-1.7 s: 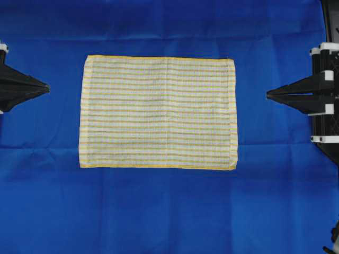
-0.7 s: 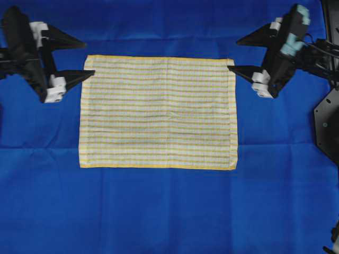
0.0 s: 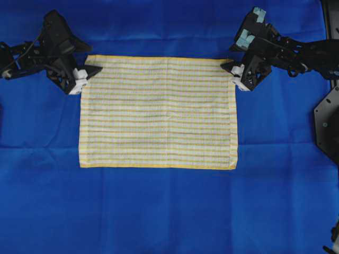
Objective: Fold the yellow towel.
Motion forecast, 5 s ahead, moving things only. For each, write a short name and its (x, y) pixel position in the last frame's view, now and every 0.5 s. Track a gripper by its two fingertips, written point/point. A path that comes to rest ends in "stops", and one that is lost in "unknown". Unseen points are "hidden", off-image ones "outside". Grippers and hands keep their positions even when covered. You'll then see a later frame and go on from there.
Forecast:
yellow striped towel: (159, 113) (159, 111) (159, 107) (159, 104) (160, 112) (159, 128) (158, 132) stops
robot's left gripper: (90, 48)/(102, 69) (96, 58)/(98, 61) (91, 56)/(93, 59) (90, 49)/(92, 53) (92, 83)/(93, 87) (88, 131)/(88, 135) (87, 141)/(87, 145) (88, 142)/(88, 146) (86, 123)/(88, 150) (86, 91)/(93, 116) (84, 93)/(92, 116)
robot's right gripper: (221, 66)/(234, 48) (226, 59)/(228, 55) (224, 51)/(227, 47) (228, 46)/(230, 43) (226, 73)/(228, 69) (231, 119)/(232, 115) (230, 135)/(231, 130) (230, 144)/(231, 139) (228, 155)/(230, 126) (229, 111)/(239, 85) (226, 114)/(236, 91)

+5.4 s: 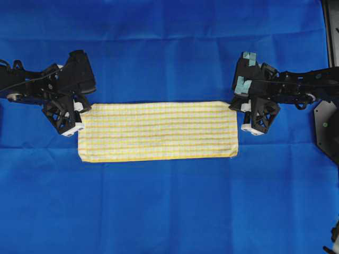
yellow striped towel: (158, 131) (158, 122) (158, 106) (162, 90) (181, 87) (197, 87) (200, 88) (194, 90) (186, 93) (174, 96) (170, 98)
robot's left gripper: (86, 107)/(87, 110) (89, 101)/(90, 103) (85, 92)/(85, 95) (104, 125)/(104, 129) (159, 152)/(159, 155) (210, 160)/(210, 164) (212, 162)/(212, 165) (212, 163)/(213, 166) (183, 161)/(183, 164) (164, 159)/(164, 162) (164, 153)/(164, 169)
robot's right gripper: (231, 107)/(233, 103) (231, 97)/(232, 93) (236, 81)/(237, 76) (222, 40)/(224, 36) (204, 9)/(207, 5) (199, 2)/outside (199, 2)/outside (199, 8)/(202, 4) (180, 10)/(183, 6) (160, 16)/(163, 12) (153, 29)/(164, 11)

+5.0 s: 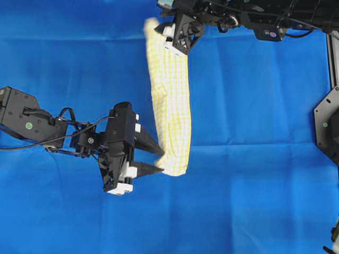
yellow striped towel: (170, 98) (162, 103) (160, 104) (160, 104) (160, 104) (160, 104) (159, 101) (156, 95) (156, 98) (156, 100) (156, 107)
robot's left gripper: (164, 151)/(163, 171) (144, 129)/(144, 160) (128, 82)/(133, 112) (128, 70)/(134, 101) (129, 31)/(141, 59) (134, 19)/(149, 43) (138, 27)/(145, 37) (144, 27)/(146, 30) (146, 19)/(147, 21) (143, 28)/(145, 31) (146, 70)/(147, 73)
robot's right gripper: (152, 31)/(164, 10) (157, 26)/(171, 1) (192, 40)/(206, 14) (195, 52)/(207, 25) (184, 37)/(198, 13) (176, 38)/(191, 19) (179, 36)/(188, 25) (180, 30)/(183, 28) (179, 18)/(182, 16) (181, 22)/(184, 19) (182, 63)/(184, 60)

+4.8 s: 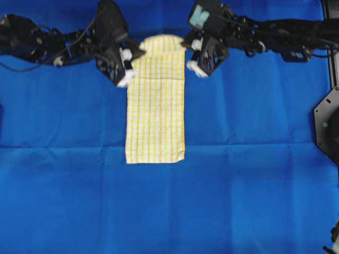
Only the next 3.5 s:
yellow striped towel: (156, 102) (156, 116) (155, 124) stops
robot's left gripper: (144, 51)/(146, 54) (145, 106)/(146, 109) (140, 141)/(140, 145) (138, 142)/(138, 145) (139, 145)/(139, 149) (137, 132)/(139, 159) (115, 120)/(114, 147) (75, 109)/(70, 139)
robot's right gripper: (182, 44)/(184, 41) (181, 95)/(182, 91) (178, 126)/(180, 122) (179, 135)/(180, 131) (179, 138)/(180, 134) (176, 155)/(180, 125) (208, 144)/(207, 110) (267, 138)/(262, 102)

